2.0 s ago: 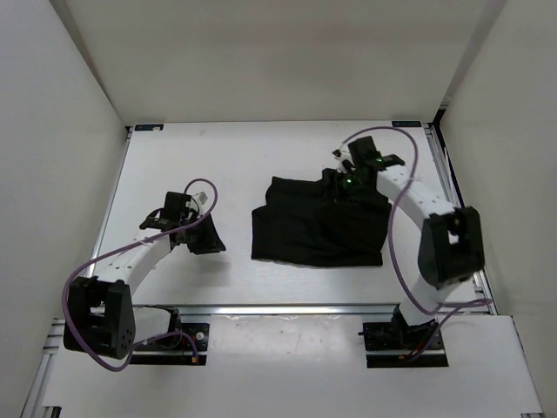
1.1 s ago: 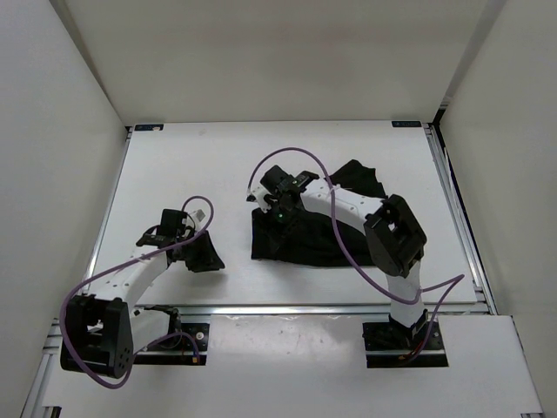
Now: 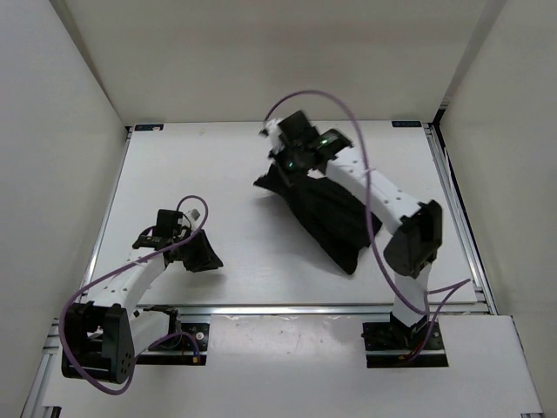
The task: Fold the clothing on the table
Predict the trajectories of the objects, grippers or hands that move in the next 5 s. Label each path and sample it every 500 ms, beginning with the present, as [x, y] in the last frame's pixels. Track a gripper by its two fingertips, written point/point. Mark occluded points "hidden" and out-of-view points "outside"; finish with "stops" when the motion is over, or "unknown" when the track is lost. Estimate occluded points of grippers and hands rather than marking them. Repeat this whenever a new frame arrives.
black pleated skirt: [327, 213] [320, 216] [295, 228] [309, 229] [314, 228] [314, 228] [307, 252] [308, 260] stops
robot's left gripper: [218, 266]/[222, 264] [218, 264]/[222, 263] [218, 262]/[221, 260] [217, 261]/[221, 259] [235, 227]/[238, 224] [251, 209]/[253, 208] [238, 208]/[240, 206] [236, 212]/[238, 210] [244, 208]/[249, 205] [250, 203]/[255, 198] [247, 198]/[251, 192]
robot's right gripper: [284, 181]/[284, 181] [273, 186]/[273, 186] [335, 138]/[335, 138] [358, 197]/[358, 197] [372, 191]/[393, 193] [318, 196]/[318, 196] [294, 230]/[294, 230] [309, 223]/[326, 220] [334, 182]/[352, 183] [340, 189]/[359, 191] [342, 193]/[362, 195]

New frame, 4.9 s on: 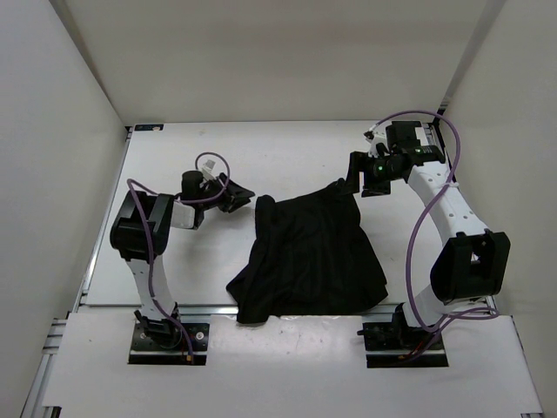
black pleated skirt: [309, 258] [309, 258] [309, 258] [306, 257] [300, 256] [298, 255] [298, 255] [298, 255] [292, 244] [290, 236] [299, 184]
robot's left gripper: [250, 199]/[253, 193] [250, 198]/[254, 193] [253, 205]/[258, 200] [265, 206]/[265, 206] [250, 200]/[250, 200] [254, 205]/[254, 205] [253, 205]/[253, 205] [253, 205]/[253, 205] [243, 204]/[243, 204] [234, 190]/[234, 190] [233, 119]/[233, 119]
robot's right gripper: [342, 193]/[362, 194] [341, 194]/[360, 196] [346, 193]/[365, 195] [346, 192]/[365, 195] [342, 187]/[360, 187] [320, 183]/[335, 176] [315, 177]/[327, 171] [307, 184]/[315, 179] [324, 179]/[324, 179] [347, 171]/[348, 171] [358, 123]/[359, 123]

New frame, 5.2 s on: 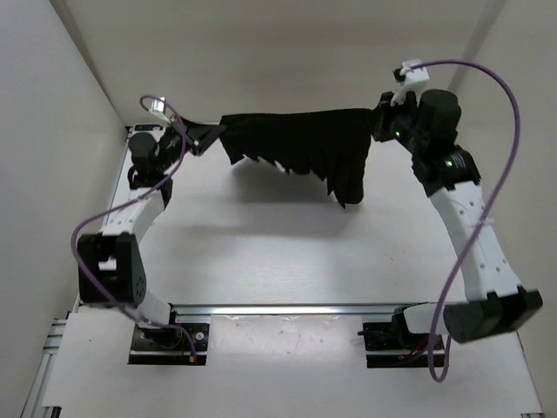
black pleated skirt: [307, 145] [300, 223] [292, 233] [289, 227] [292, 256] [294, 268] [294, 269] [295, 254] [296, 217] stops
robot's left gripper: [225, 126]/[225, 126] [229, 164]/[229, 164] [230, 176]/[230, 176] [233, 173]/[233, 173] [236, 230]/[236, 230] [228, 267]/[232, 263] [245, 232]/[245, 232] [244, 258]/[244, 258] [245, 219]/[245, 219] [239, 224]/[239, 224] [209, 222]/[209, 222]
robot's right gripper: [368, 114]/[369, 114] [386, 169]/[387, 168] [350, 163]/[351, 163] [349, 175]/[350, 175] [351, 235]/[351, 235] [347, 257]/[358, 259] [336, 261]/[336, 261] [346, 268]/[346, 268] [339, 205]/[339, 205] [308, 196]/[308, 196] [260, 222]/[260, 222]

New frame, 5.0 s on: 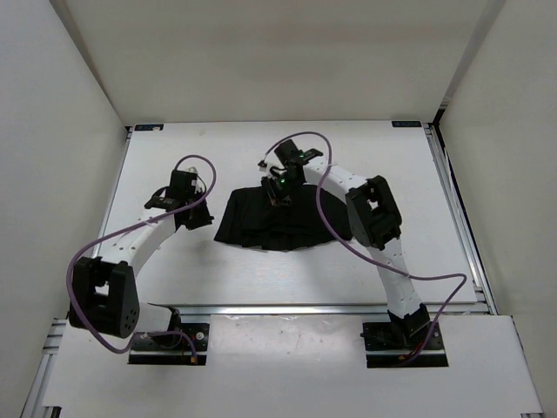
black pleated skirt: [296, 216] [295, 218] [295, 218] [295, 218] [295, 218] [293, 221] [291, 224] [288, 226] [282, 225] [280, 224] [285, 222]
robot's left gripper: [211, 222]/[211, 222] [203, 236]/[203, 236] [211, 227]/[211, 227] [211, 226]/[211, 226] [208, 227]/[208, 227] [230, 209]/[230, 209] [289, 210]/[289, 210] [288, 237]/[288, 237] [292, 238]/[292, 238] [269, 217]/[269, 217] [218, 229]/[218, 229]
robot's right gripper: [261, 219]/[261, 219] [255, 245]/[255, 245] [283, 211]/[297, 210] [362, 198]/[380, 205] [356, 201]/[371, 207] [341, 220]/[341, 220] [341, 221]/[341, 221] [342, 219]/[342, 219] [318, 190]/[318, 190] [312, 195]/[312, 195] [325, 194]/[325, 194]

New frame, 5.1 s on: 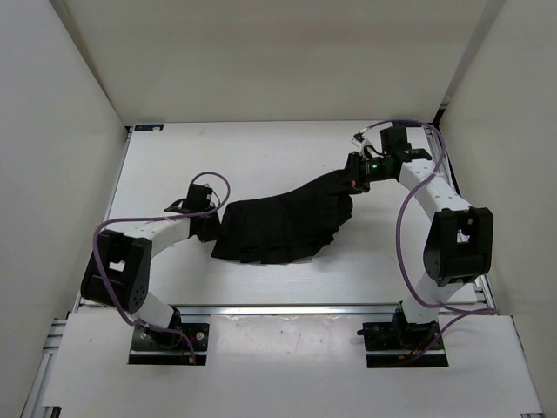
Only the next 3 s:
black pleated skirt: [285, 221] [285, 221] [275, 224] stops
robot's left gripper: [222, 237]/[222, 237] [255, 236]/[255, 236] [242, 240]/[242, 240] [225, 203]/[225, 203] [244, 258]/[244, 258] [239, 241]/[239, 241] [218, 245]/[219, 245]
robot's right gripper: [329, 192]/[329, 192] [297, 195]/[297, 195] [259, 199]/[267, 204] [283, 187]/[284, 187] [292, 222]/[292, 222] [314, 223]/[315, 224] [346, 209]/[358, 216]

